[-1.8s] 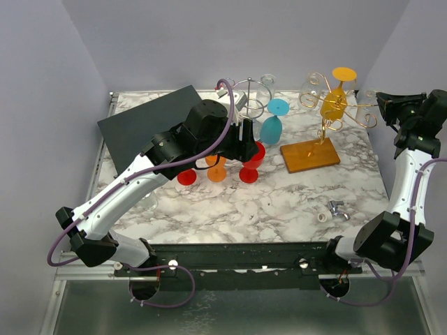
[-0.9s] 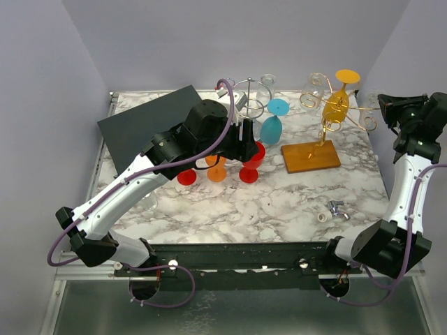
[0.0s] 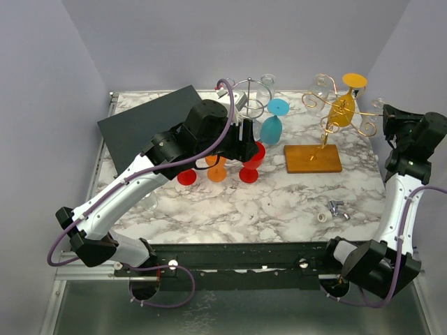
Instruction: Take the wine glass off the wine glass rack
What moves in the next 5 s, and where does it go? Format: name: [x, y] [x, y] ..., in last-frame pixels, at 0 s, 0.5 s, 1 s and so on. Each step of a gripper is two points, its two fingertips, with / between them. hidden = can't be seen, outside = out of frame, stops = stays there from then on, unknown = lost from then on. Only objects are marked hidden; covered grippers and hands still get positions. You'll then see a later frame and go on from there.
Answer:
clear wine glass: [371, 117] [370, 118] [369, 119] [366, 116] [366, 111] [366, 104] [381, 84] [396, 64] [376, 46] [321, 49] [270, 53]
robot's left gripper: [243, 144]/[259, 150] [242, 144]/[258, 149] [241, 143]/[257, 148] [242, 143]/[258, 148] [243, 143]/[259, 148] [244, 141]/[259, 146] [246, 140]/[262, 145] [246, 129]/[264, 134] [223, 99]/[242, 95] [229, 87]/[235, 79] [227, 72]/[225, 66]
robot's right gripper: [385, 108]/[385, 108] [386, 110]/[386, 110] [385, 111]/[385, 111] [379, 110]/[379, 110] [378, 101]/[378, 102] [381, 94]/[381, 94] [390, 82]/[390, 82] [410, 57]/[410, 57] [395, 33]/[395, 33] [299, 35]/[298, 36] [258, 46]/[257, 46]

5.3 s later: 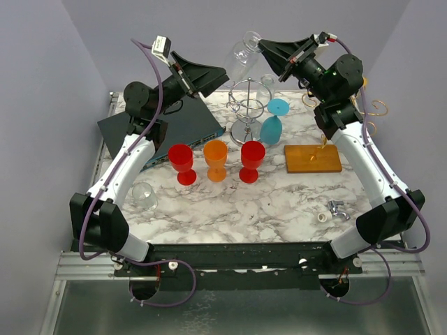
clear wine glass: [243, 56] [240, 54] [236, 54] [236, 63] [236, 73] [219, 120] [207, 168] [196, 192] [188, 196] stops
robot's left gripper: [226, 75]/[223, 68] [221, 69]/[217, 61] [222, 64]/[217, 59] [224, 61]/[222, 60] [225, 70]/[225, 70] [216, 111]/[216, 111] [221, 173]/[221, 173] [202, 198]/[203, 198] [193, 193]/[194, 193] [193, 195]/[194, 194] [190, 194]/[197, 193]
robot's right gripper: [258, 44]/[258, 44] [257, 41]/[257, 41] [253, 41]/[253, 41] [257, 47]/[256, 48] [263, 59]/[260, 74] [302, 56]/[315, 68] [289, 62]/[313, 70] [293, 58]/[318, 65] [318, 48]/[343, 59] [315, 51]/[339, 62] [317, 53]/[341, 64]

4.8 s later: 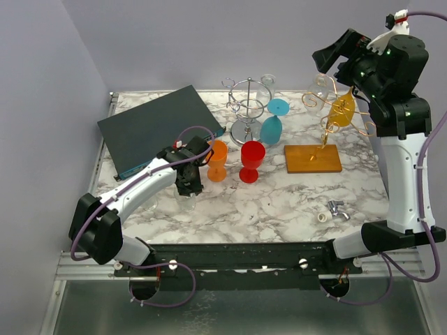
yellow wine glass: [345, 101] [345, 101] [345, 101] [345, 101] [345, 101] [345, 101] [344, 101] [345, 101] [354, 99] stops
robot's left gripper: [191, 195]/[197, 194] [190, 189]/[201, 187] [194, 177]/[209, 175] [214, 159]/[229, 157] [218, 148]/[233, 146] [220, 147]/[234, 144] stops
robot's right gripper: [316, 54]/[340, 64] [317, 52]/[342, 62] [344, 47]/[367, 62] [383, 63]/[394, 82] [372, 72]/[378, 86] [367, 73]/[371, 84] [358, 78]/[360, 84] [360, 80]/[361, 83] [364, 75]/[364, 76] [366, 74]/[366, 74] [371, 78]/[371, 78]

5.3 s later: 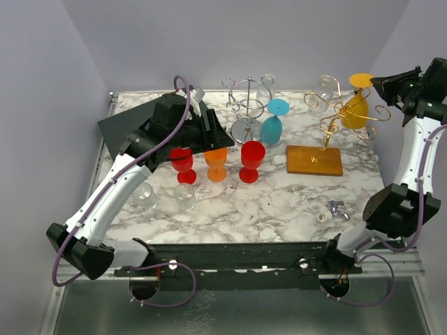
yellow wine glass: [356, 103] [359, 109] [361, 111] [362, 108] [354, 107] [352, 100] [360, 87] [373, 53] [377, 31] [281, 55] [238, 68]
robot's left gripper: [220, 146]/[234, 142] [220, 146]/[234, 142] [220, 146]/[234, 142] [220, 145]/[233, 142] [220, 144]/[234, 140] [221, 144]/[234, 140] [222, 142]/[235, 138] [225, 125]/[238, 121] [225, 107]/[238, 102] [220, 97]/[229, 90] [209, 86]/[210, 80]
robot's right gripper: [373, 81]/[373, 81] [379, 87]/[379, 87] [383, 93]/[383, 93] [383, 91]/[383, 91] [373, 90]/[373, 90] [370, 82]/[370, 82] [380, 71]/[380, 71] [395, 39]/[395, 39] [403, 16]/[403, 16] [305, 36]/[305, 36] [262, 47]/[262, 47]

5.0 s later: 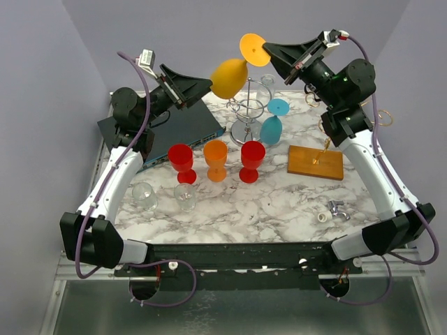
yellow wine glass: [237, 68] [228, 70] [219, 72] [215, 80] [227, 126] [228, 184] [219, 194] stops
robot's left gripper: [209, 86]/[210, 80] [208, 78]/[204, 74] [201, 75]/[201, 75] [201, 79]/[201, 79] [230, 118]/[230, 118] [236, 183]/[236, 183] [225, 199]/[225, 199] [228, 198]/[228, 198] [228, 191]/[235, 193] [229, 181]/[241, 184] [226, 157]/[241, 159]
robot's right gripper: [263, 47]/[263, 47] [258, 48]/[258, 48] [257, 48]/[257, 48] [270, 44]/[275, 64] [308, 44]/[329, 57] [305, 54]/[331, 64] [298, 62]/[324, 71] [300, 67]/[326, 76] [320, 64]/[344, 76] [331, 63]/[352, 77] [337, 63]/[354, 76]

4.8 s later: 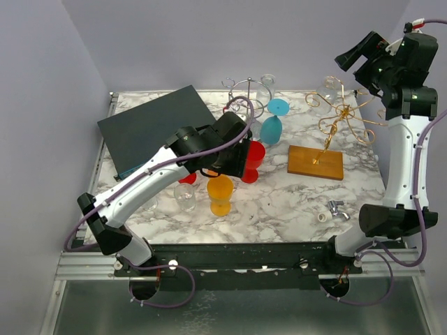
robot's left gripper: [229, 169]/[243, 173] [230, 128]/[244, 127] [239, 114]/[252, 111] [239, 114]/[252, 111] [239, 115]/[251, 112] [238, 115]/[251, 112] [238, 115]/[250, 112] stops
robot's right gripper: [337, 59]/[357, 74] [333, 68]/[348, 81] [330, 79]/[341, 90] [333, 81]/[340, 89] [332, 83]/[336, 88] [335, 83]/[336, 84] [335, 84]/[335, 84] [335, 84]/[335, 84] [336, 81]/[336, 81] [337, 79]/[337, 79] [340, 81]/[340, 81]

